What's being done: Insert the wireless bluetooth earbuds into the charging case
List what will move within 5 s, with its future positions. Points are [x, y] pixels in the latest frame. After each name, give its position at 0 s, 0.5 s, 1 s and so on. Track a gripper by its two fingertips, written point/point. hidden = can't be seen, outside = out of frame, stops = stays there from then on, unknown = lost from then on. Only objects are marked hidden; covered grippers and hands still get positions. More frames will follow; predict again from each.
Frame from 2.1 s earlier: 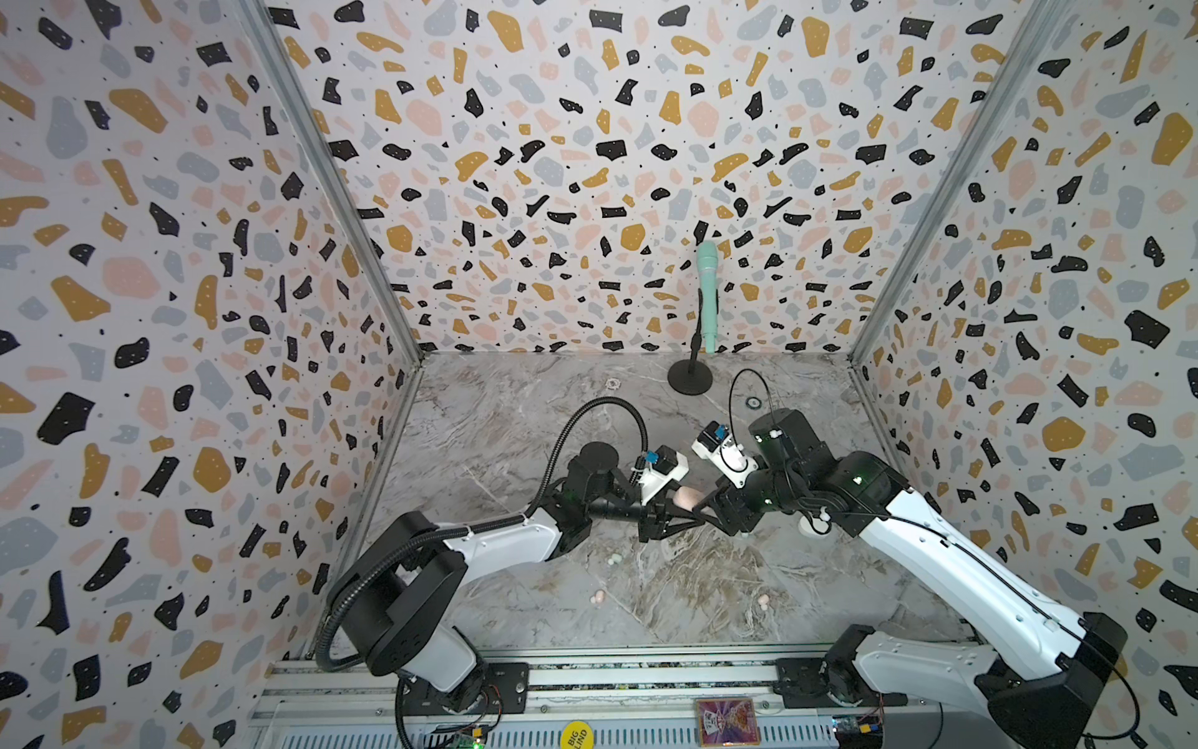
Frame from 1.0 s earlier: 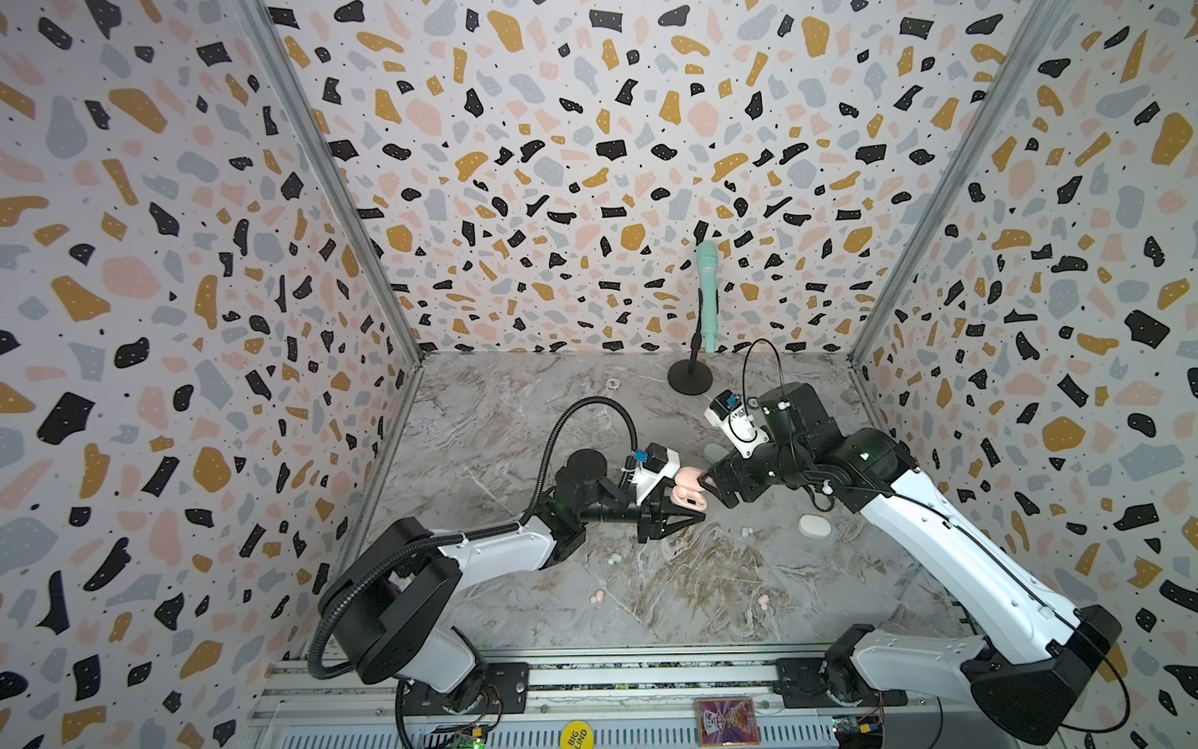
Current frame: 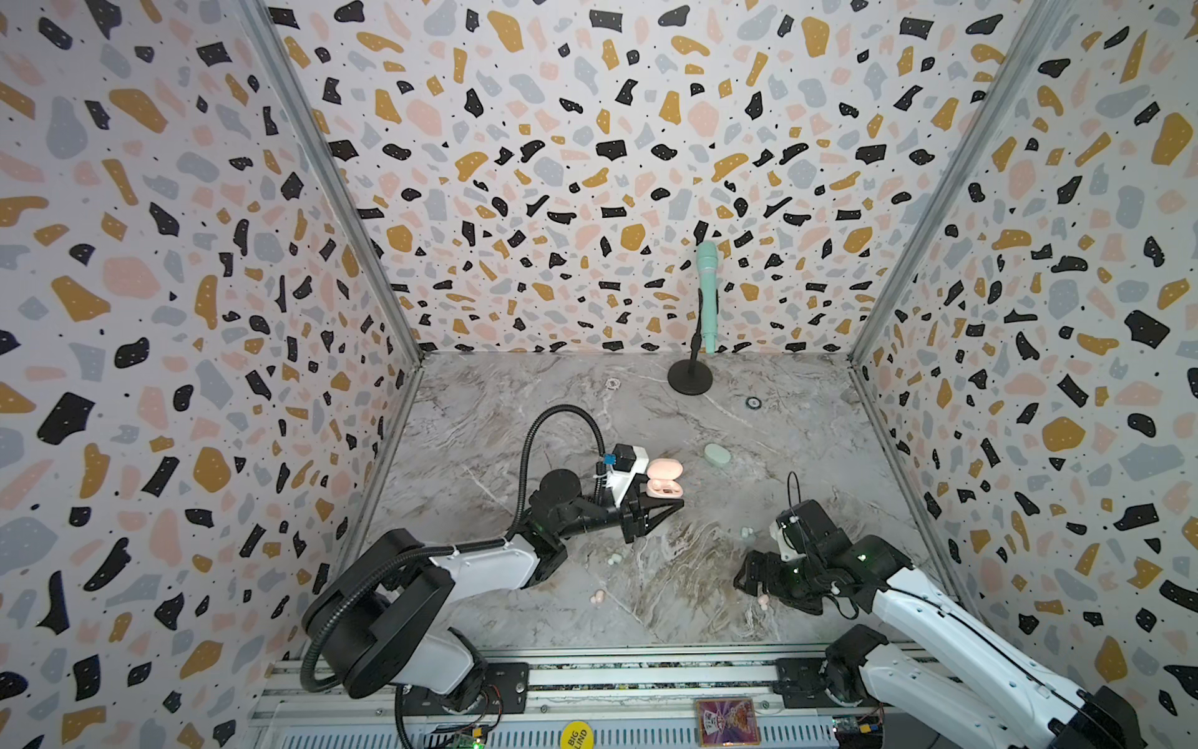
pink earbud: [764, 601] [758, 603] [745, 593] [739, 590] hidden hidden hidden hidden hidden hidden [698, 552]
robot's right gripper: [736, 583]/[778, 597] [732, 585]/[768, 604] [715, 567]/[744, 586] [723, 572]/[752, 587] [715, 581]/[743, 597] [695, 567]/[721, 582] [701, 568]/[727, 583] [689, 557]/[714, 569] [679, 545]/[702, 556] [681, 550]/[704, 560] [680, 536]/[703, 541]

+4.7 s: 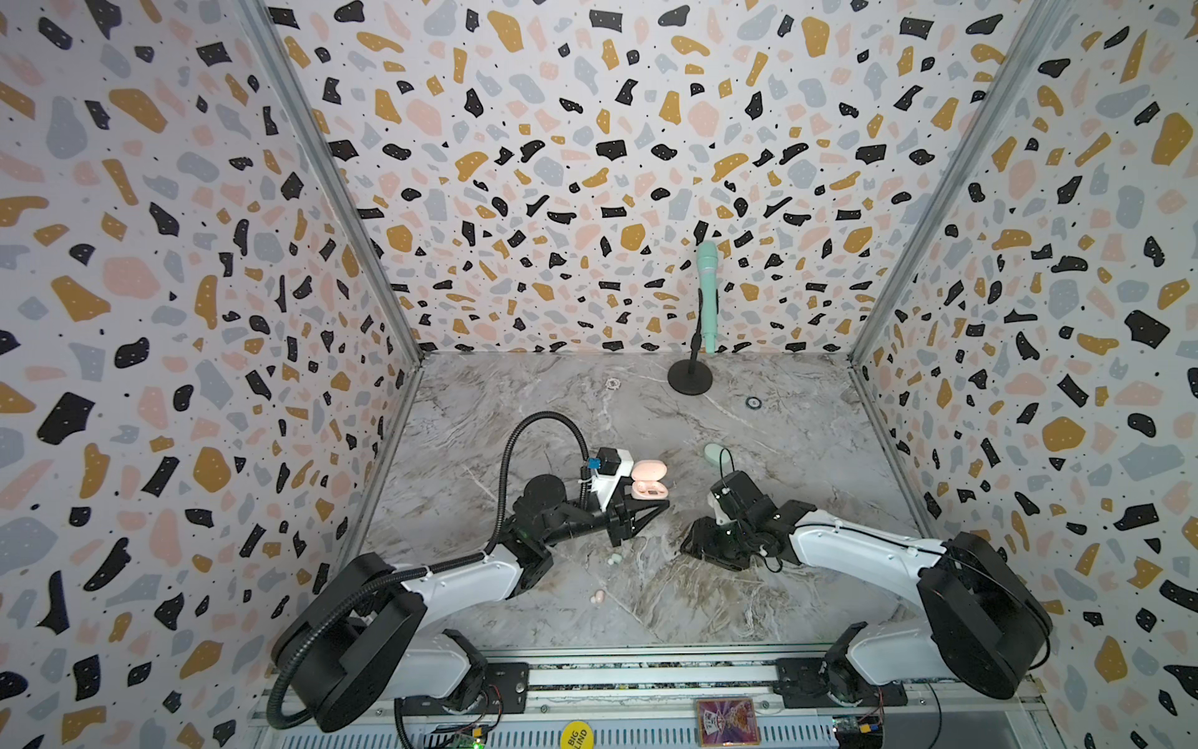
pink charging case: [650, 479] [647, 479] [646, 480] [645, 480] [644, 481] [646, 480] [661, 466] [686, 471] [699, 478] stops
pink earbud: hidden [698, 552] [698, 552] hidden hidden hidden hidden hidden hidden [713, 487] [709, 489]
robot's left gripper: [658, 486]/[667, 503] [657, 487]/[666, 504] [655, 487]/[664, 503] [654, 487]/[663, 504] [654, 487]/[663, 504] [654, 487]/[663, 504] [669, 474]/[677, 490] [701, 483]/[705, 501] [716, 490]/[718, 507] stops
robot's right gripper: [682, 549]/[704, 557] [683, 541]/[702, 544] [686, 544]/[700, 545] [688, 549]/[700, 549] [690, 551]/[697, 551] [690, 543]/[696, 543] [712, 487]/[717, 488] [724, 476]/[725, 475] [718, 487]/[719, 486] [712, 486]/[713, 485] [708, 488]/[710, 487]

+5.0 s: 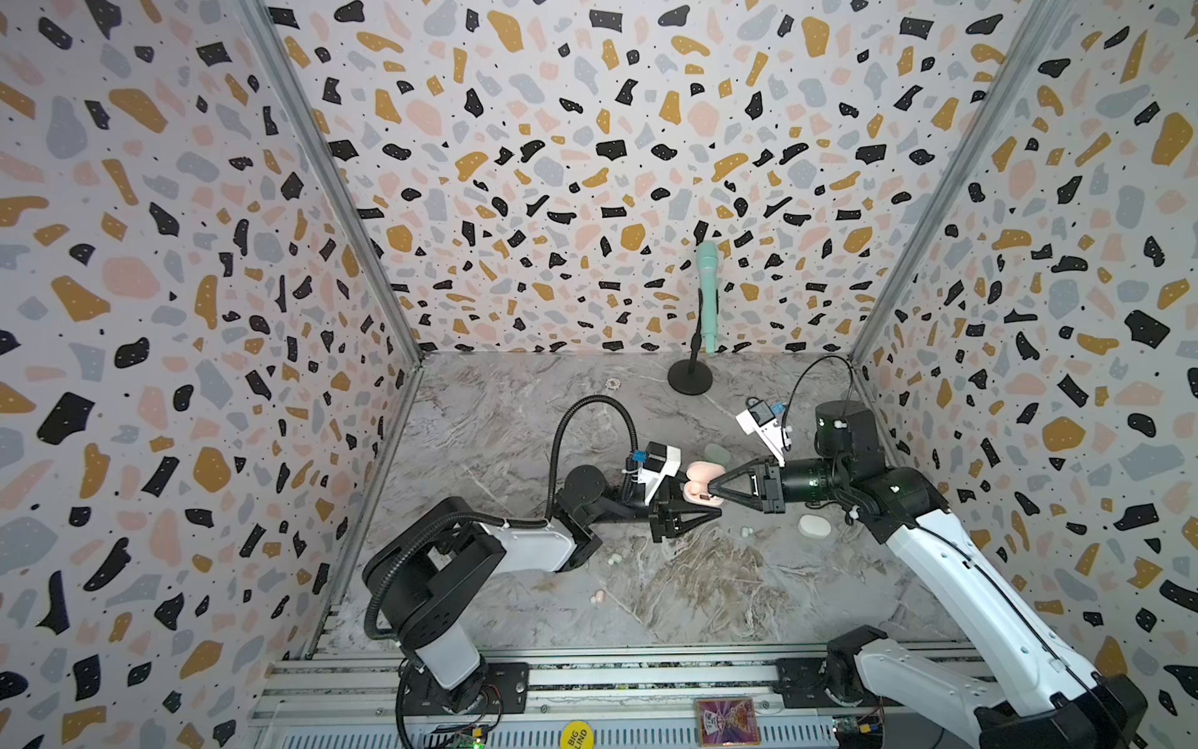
pink charging case: [704, 483] [703, 481] [702, 480] [683, 472] [637, 450] [591, 427] [561, 413] [558, 409] [558, 408] [574, 413] [584, 420]
robot's left gripper: [720, 492]/[721, 513] [719, 492]/[721, 513] [717, 490]/[720, 511] [707, 488]/[710, 509] [635, 451]/[644, 468] [588, 425]/[602, 436] [568, 419]/[583, 428] [565, 414]/[579, 422] [567, 413]/[581, 422] [582, 418]/[596, 428] [594, 428]/[607, 439]
robot's right gripper: [708, 489]/[710, 487] [709, 486]/[712, 484] [709, 482]/[716, 478] [701, 494]/[710, 486] [667, 577]/[681, 558] [616, 607]/[630, 586] [587, 611]/[595, 593] [588, 605]/[593, 593] [642, 594]/[646, 585] [676, 557]/[689, 540] [679, 575]/[699, 553]

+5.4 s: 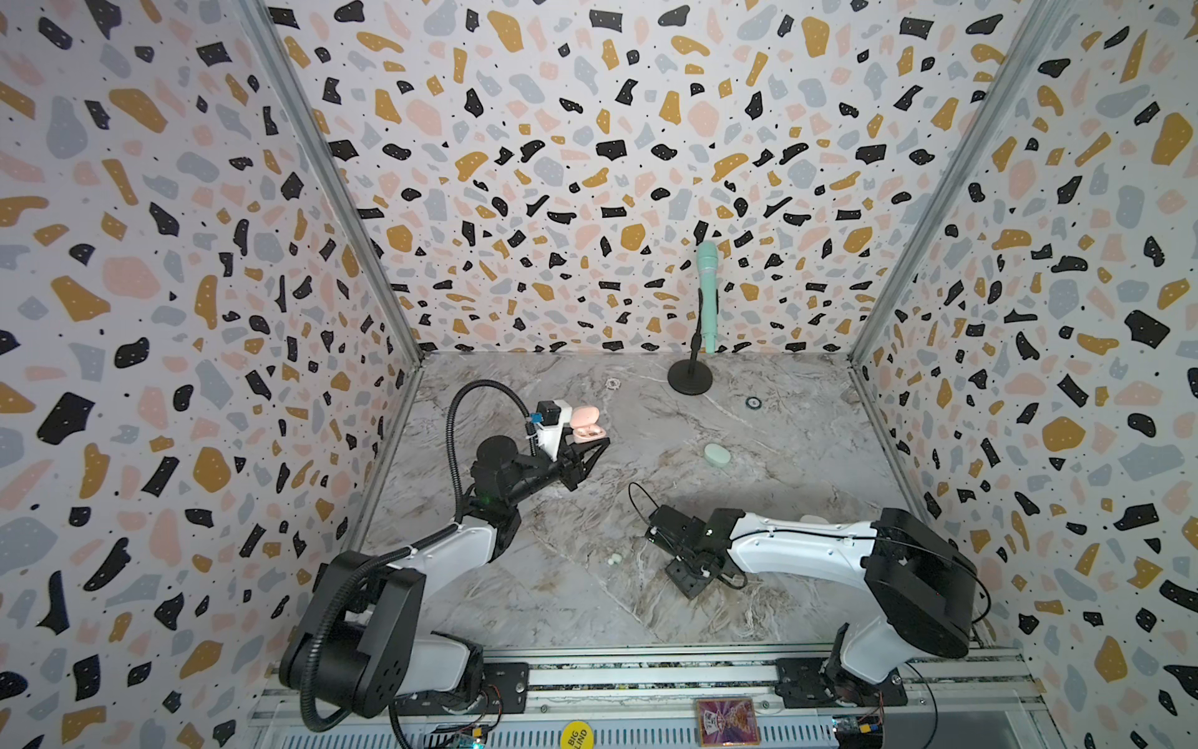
pink charging case: [586, 423] [586, 423] [586, 423] [587, 425] [589, 425] [592, 427] [595, 428] [621, 445] [648, 461] [657, 465] [663, 468]
robot's left gripper: [595, 430]/[608, 441] [595, 430]/[608, 441] [595, 430]/[608, 441] [598, 431]/[610, 443] [599, 432]/[611, 444] [602, 435]/[614, 446] [604, 435]/[615, 447] [627, 451]/[638, 465] [659, 470]/[667, 487] [668, 471]/[676, 489] [676, 473]/[683, 492]
robot's right gripper: [683, 578]/[706, 556] [696, 557]/[720, 536] [697, 536]/[727, 521] [697, 538]/[721, 537] [703, 542]/[715, 542] [704, 544]/[716, 543] [704, 547]/[711, 546] [706, 537]/[713, 537] [701, 490]/[707, 490] [682, 467]/[686, 467] [657, 463]/[661, 463]

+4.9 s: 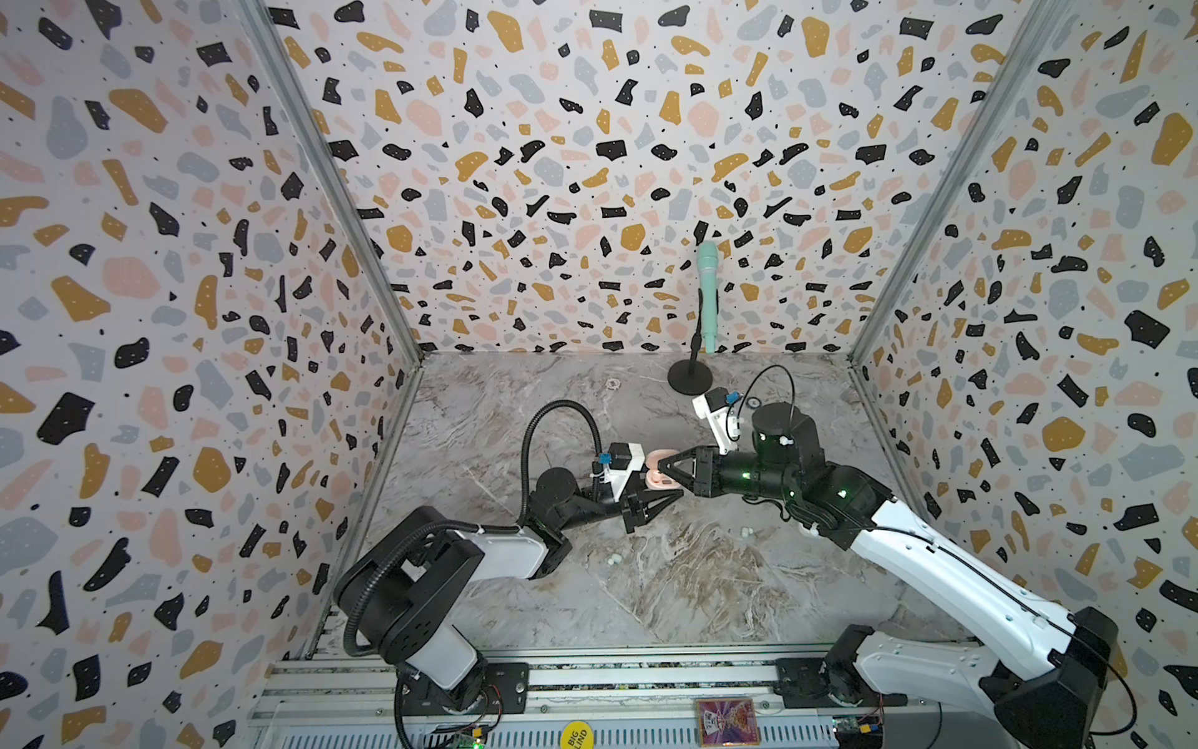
robot's left gripper: [675, 473]/[683, 492] [676, 472]/[683, 491] [676, 472]/[683, 491] [676, 474]/[683, 493] [676, 473]/[683, 492] [676, 473]/[683, 492] [676, 473]/[683, 493] [676, 475]/[683, 495] [675, 472]/[683, 492] [674, 471]/[683, 493] [628, 466]/[660, 501]
robot's right gripper: [660, 463]/[664, 463] [650, 468]/[654, 468] [649, 472]/[653, 472] [650, 472]/[659, 472] [659, 460]/[675, 459] [659, 433]/[676, 432] [655, 458]/[669, 456] [655, 477]/[675, 472] [642, 483]/[677, 477] [648, 480]/[675, 477] [745, 479]/[772, 484]

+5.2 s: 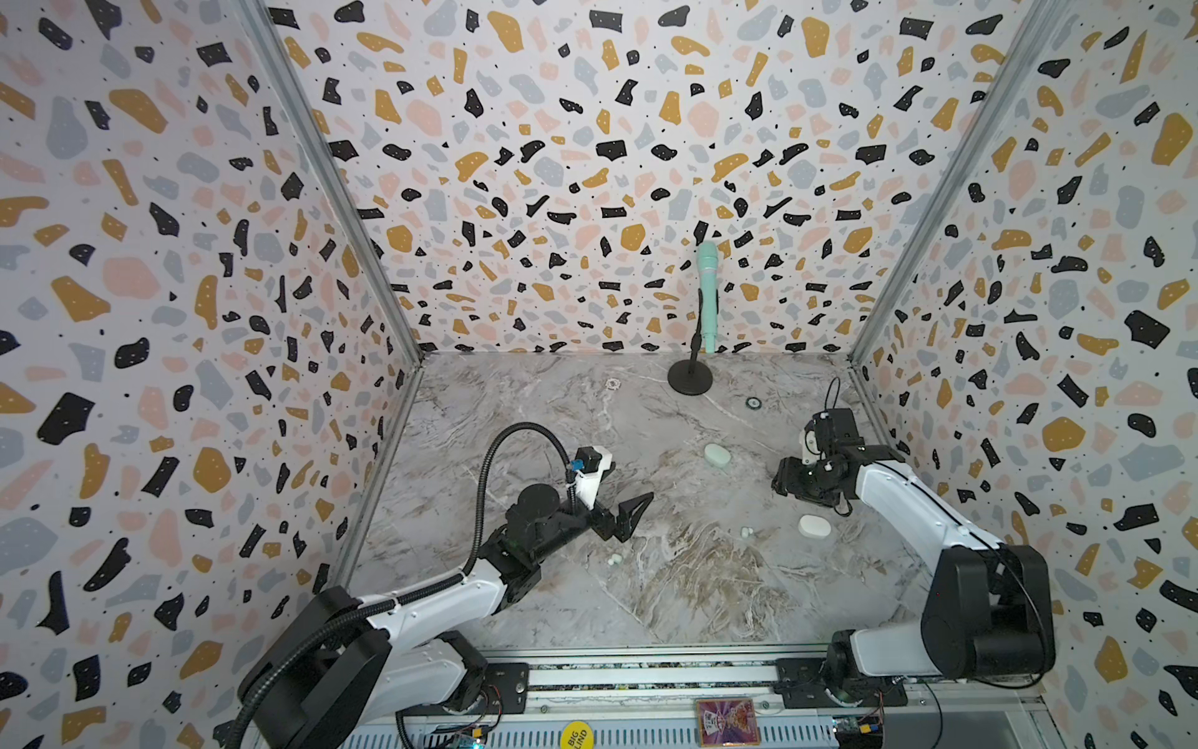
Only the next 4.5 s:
robot's right gripper: [773, 484]/[799, 492] [780, 489]/[806, 495] [777, 489]/[815, 498] [742, 451]/[781, 454] [690, 447]/[722, 441] [670, 463]/[698, 452] [680, 452]/[716, 444] [692, 469]/[727, 473] stops

